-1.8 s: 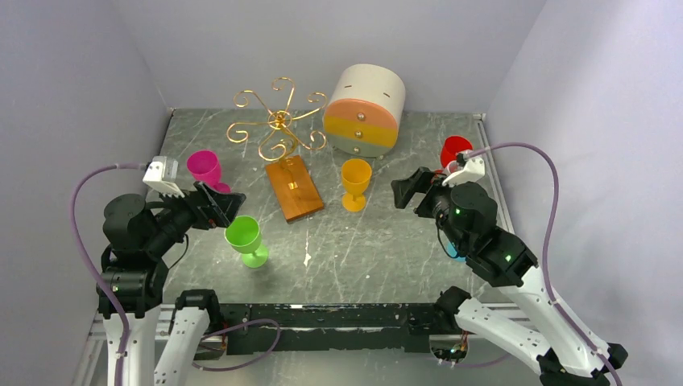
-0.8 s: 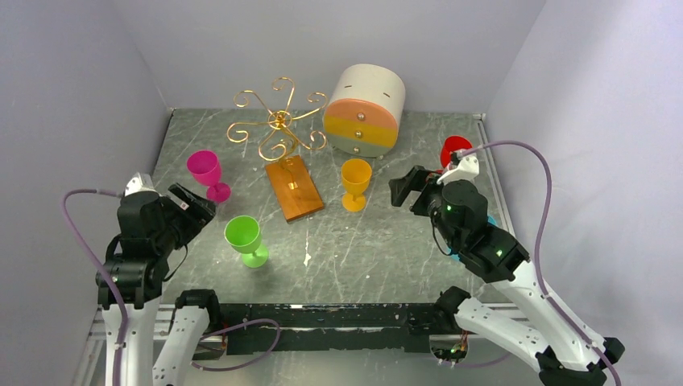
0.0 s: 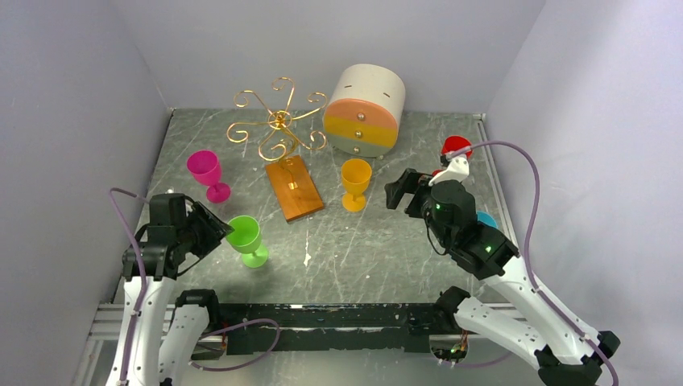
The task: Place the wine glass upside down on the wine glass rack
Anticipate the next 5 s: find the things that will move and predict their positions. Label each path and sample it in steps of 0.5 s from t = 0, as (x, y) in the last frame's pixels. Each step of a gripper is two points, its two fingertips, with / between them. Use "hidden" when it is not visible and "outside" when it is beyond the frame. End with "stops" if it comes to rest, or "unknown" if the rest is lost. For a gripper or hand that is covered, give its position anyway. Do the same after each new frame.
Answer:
green wine glass: (246, 240) (244, 228) (249, 219) (269, 219) (278, 219) (281, 217) (295, 212) (295, 244) (289, 253) (278, 253) (270, 255)
robot's left gripper: (220, 241)/(232, 229) (224, 237)/(225, 236) (226, 226)/(227, 225) (244, 221)/(245, 221) (252, 220)/(252, 220) (252, 220)/(254, 220) (242, 220)/(258, 219) (250, 227)/(262, 225) (258, 231)/(264, 227) (262, 237)/(267, 231) (266, 235)/(267, 234)
robot's right gripper: (387, 185)/(419, 190) (386, 187)/(418, 191) (365, 196)/(391, 193) (329, 208)/(347, 199) (316, 214)/(327, 209) (320, 210)/(320, 210) (340, 192)/(340, 192) (329, 213)/(329, 213) (303, 236)/(303, 235) (288, 239)/(288, 239) (279, 243)/(279, 243)

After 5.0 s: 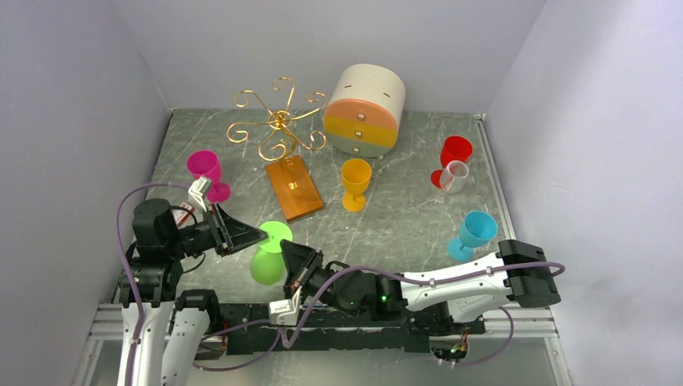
green wine glass: (270, 255) (271, 245) (250, 233) (220, 223) (205, 209) (190, 171) (196, 117) (225, 77) (248, 70) (261, 76) (266, 86)
robot's left gripper: (266, 235)/(266, 234) (265, 235)/(265, 235) (252, 226)/(252, 226) (223, 213)/(224, 213) (210, 204)/(211, 204) (193, 166)/(194, 165) (199, 90)/(200, 90) (228, 63)/(229, 62) (250, 61)/(250, 61) (256, 61)/(256, 60) (263, 75)/(263, 75)
robot's right gripper: (279, 243)/(279, 243) (282, 249)/(283, 238) (299, 250)/(308, 228) (308, 255)/(337, 226) (337, 245)/(370, 227) (359, 238)/(393, 224) (368, 235)/(399, 221) (365, 236)/(396, 219) (360, 238)/(391, 222) (353, 239)/(384, 223) (350, 237)/(381, 220)

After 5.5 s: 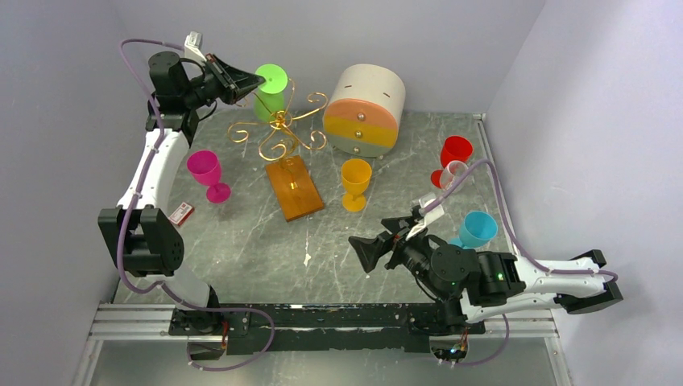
green wine glass: (270, 94) (282, 94) (286, 92) (285, 90) (279, 92) (271, 105) (276, 110) (280, 113) stops
robot's left gripper: (266, 80)/(266, 80) (280, 85)/(280, 85) (282, 78)/(282, 78) (280, 77)/(280, 76) (272, 75)/(273, 74) (270, 80)/(271, 77) (263, 80)/(267, 72) (258, 78)/(263, 70) (237, 76)/(253, 63) (232, 84)/(249, 73) (205, 122)/(227, 109)

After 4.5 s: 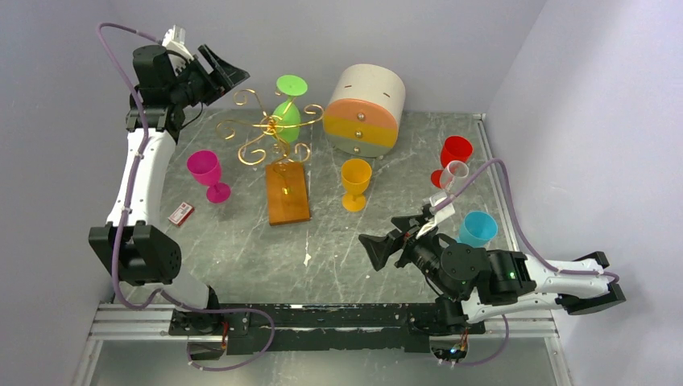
pink wine glass: (208, 175) (208, 175) (208, 175) (208, 175) (208, 175) (208, 175) (208, 175) (210, 176) (210, 168) (194, 164) (169, 147)
robot's left gripper: (232, 85)/(249, 74) (205, 123)/(227, 110) (207, 148)/(229, 136) (190, 185)/(209, 163) (189, 197)/(201, 176) (182, 190)/(191, 171) (189, 180)/(196, 168) (192, 178)/(194, 173) (191, 179)/(192, 178) (175, 176)/(175, 176) (150, 167)/(150, 166)
robot's right gripper: (360, 234)/(391, 218) (357, 236)/(388, 219) (346, 239)/(378, 221) (339, 243)/(371, 224) (337, 244)/(369, 225) (336, 243)/(368, 224) (342, 241)/(374, 222) (341, 242)/(373, 223) (347, 239)/(378, 220) (335, 242)/(367, 221) (329, 238)/(360, 218)

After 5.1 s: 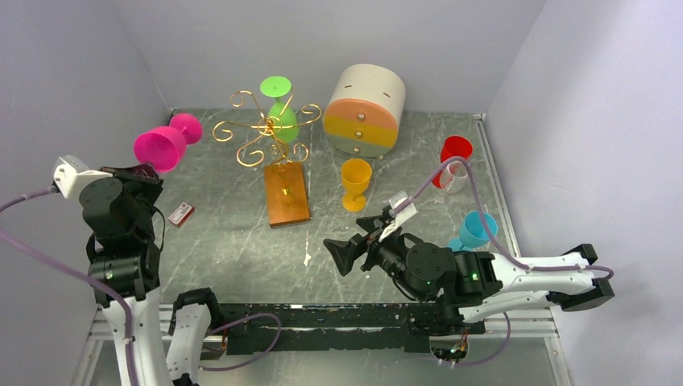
pink wine glass: (165, 144) (175, 133) (237, 146) (263, 160) (270, 167) (288, 163) (300, 170) (304, 209) (296, 229) (283, 234) (273, 235)
robot's left gripper: (146, 164)/(146, 163) (149, 154)/(150, 153) (203, 152)/(204, 152) (223, 161)/(223, 161) (229, 166)/(229, 167) (224, 165)/(234, 169) (214, 167)/(233, 167) (235, 175)/(246, 173) (250, 195)/(254, 194) (258, 204)/(259, 203) (259, 209)/(262, 207)
robot's right gripper: (325, 239)/(356, 219) (293, 242)/(321, 213) (294, 211)/(326, 189) (315, 168)/(338, 157) (314, 163)/(317, 162) (327, 164)/(328, 164) (355, 147)/(355, 147) (342, 177)/(342, 176) (313, 201)/(313, 201) (295, 207)/(295, 207) (284, 210)/(284, 210)

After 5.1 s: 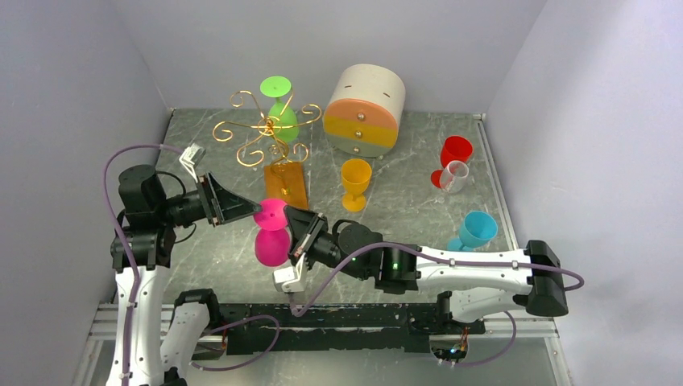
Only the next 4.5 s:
pink wine glass: (272, 235) (271, 220) (261, 207) (222, 192) (179, 146) (195, 134) (218, 126) (237, 119) (242, 117) (244, 112)
robot's left gripper: (259, 209)/(262, 207) (261, 210)/(261, 210) (255, 204)/(256, 204) (224, 186)/(224, 186) (184, 146)/(184, 145) (196, 106)/(197, 106) (225, 108)/(225, 108) (233, 111)/(233, 111) (237, 108)/(238, 108) (238, 102)/(238, 102)
robot's right gripper: (283, 209)/(283, 209) (282, 207)/(282, 206) (296, 223)/(297, 204) (310, 246)/(317, 209) (319, 252)/(335, 212) (305, 252)/(324, 213) (313, 242)/(335, 205) (309, 243)/(332, 207) stops

